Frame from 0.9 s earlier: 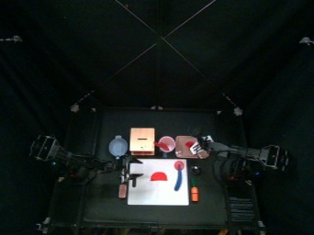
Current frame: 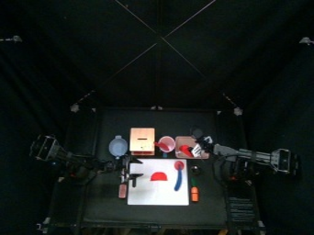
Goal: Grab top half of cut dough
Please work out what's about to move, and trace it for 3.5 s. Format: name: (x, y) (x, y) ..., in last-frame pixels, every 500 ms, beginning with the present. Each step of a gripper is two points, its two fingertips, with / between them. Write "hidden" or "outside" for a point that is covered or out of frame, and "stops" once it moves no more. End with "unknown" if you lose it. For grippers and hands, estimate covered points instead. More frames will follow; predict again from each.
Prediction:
robot's left gripper: (142, 164)/(142, 175) (140, 161)/(140, 173) (137, 159)/(137, 171) (137, 160)/(137, 171) (144, 162)/(143, 174) (156, 168)/(155, 179) (161, 169)/(159, 180) (160, 170)/(158, 181)
robot's right gripper: (187, 149)/(195, 142) (182, 168)/(184, 158) (182, 174)/(181, 163) (181, 174)/(181, 162) (181, 173)/(181, 162) (181, 174)/(181, 162) (182, 176)/(181, 164) (183, 176)/(182, 165)

